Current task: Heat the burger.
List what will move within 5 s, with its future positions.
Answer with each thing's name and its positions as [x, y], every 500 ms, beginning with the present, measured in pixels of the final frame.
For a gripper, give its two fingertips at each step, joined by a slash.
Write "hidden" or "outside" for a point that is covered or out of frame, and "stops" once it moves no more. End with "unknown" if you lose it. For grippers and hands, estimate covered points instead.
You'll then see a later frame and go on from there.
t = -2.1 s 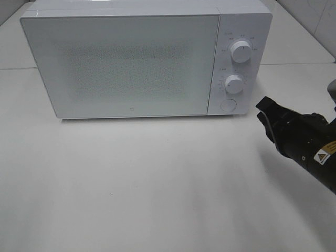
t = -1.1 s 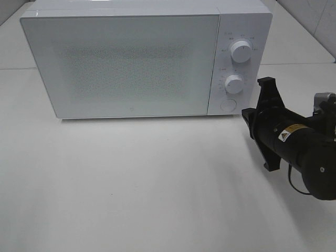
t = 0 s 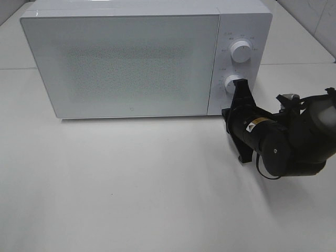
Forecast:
white microwave door: [124, 66] [124, 66] [124, 66] [124, 66] [124, 66] [124, 66] [115, 91] [91, 112] [78, 121] stops
right gripper: [225, 109]/[224, 113] [226, 109]/[225, 112] [224, 107]/[224, 111] [225, 104]/[224, 108] [225, 103]/[225, 107] [225, 103]/[225, 107] [225, 103]/[225, 107] [225, 103]/[225, 107] [226, 102]/[225, 106] [227, 104]/[227, 107] [225, 113]/[225, 116]

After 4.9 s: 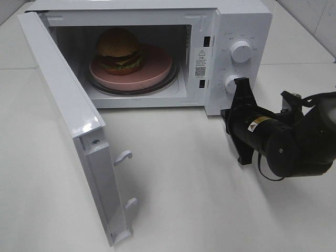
right gripper: [223, 110]/[223, 114] [233, 124]/[235, 125] [244, 137]/[248, 135] [235, 137]/[249, 122] [231, 122]/[236, 98] [177, 105]/[182, 84] [152, 94]/[155, 74] [141, 92]/[144, 71] [135, 89]/[138, 69] [133, 86]/[136, 67] [135, 82]/[138, 63]

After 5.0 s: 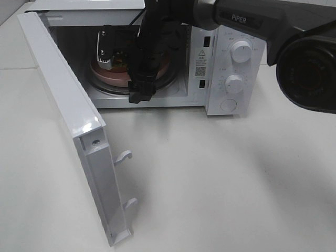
pink plate: [130, 65] [130, 65] [130, 65] [130, 65] [130, 65] [130, 65] [130, 65] [130, 65] [130, 65] [134, 67] [140, 68]
burger: [119, 50] [119, 50] [119, 50] [119, 50] [119, 50] [119, 50] [119, 50] [119, 50] [119, 50] [123, 51] [130, 51]
right gripper: [135, 82]/[138, 63] [135, 81]/[138, 62] [137, 81]/[139, 62] [139, 80]/[141, 62] [139, 81]/[142, 63] [140, 82]/[143, 63] [139, 85]/[142, 66] [138, 86]/[140, 68] [138, 86]/[139, 72] [139, 84]/[140, 77] [143, 84]/[144, 79]

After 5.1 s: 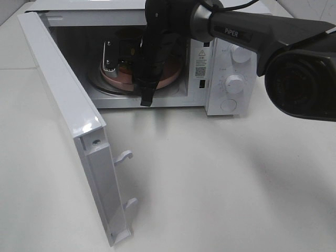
pink plate: [141, 68] [143, 73] [143, 81] [142, 88] [145, 87] [160, 92] [176, 96] [212, 101] [243, 108] [272, 118] [310, 127]
burger: [131, 51] [133, 56] [133, 64] [131, 71] [133, 68] [149, 70] [164, 72] [198, 75] [227, 78] [257, 86] [298, 96]
right gripper: [144, 85]/[145, 79] [147, 91]/[148, 86] [152, 101]/[153, 95] [156, 109]/[157, 103] [164, 109]/[165, 102] [185, 114]/[186, 107] [206, 119]/[206, 111] [249, 128]/[250, 120] [286, 137]/[287, 128] [314, 149]/[315, 140] [335, 164]/[335, 154]

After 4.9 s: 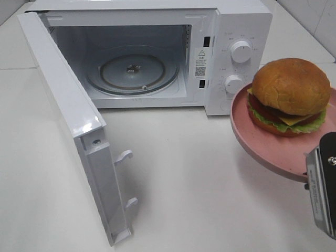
pink plate: [303, 130] [335, 117] hidden hidden hidden hidden hidden hidden hidden hidden hidden
burger: [289, 98] [335, 89] hidden hidden hidden hidden hidden hidden hidden hidden hidden

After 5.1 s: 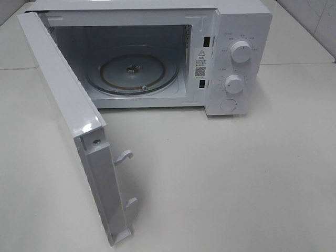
white microwave door: [78, 121] [78, 121] [78, 121] [78, 121] [78, 121] [78, 121] [78, 121] [78, 121] [78, 121] [78, 121] [87, 116]
left gripper: outside outside outside outside outside outside outside outside outside [15, 74]/[17, 80] [51, 91]/[52, 98]

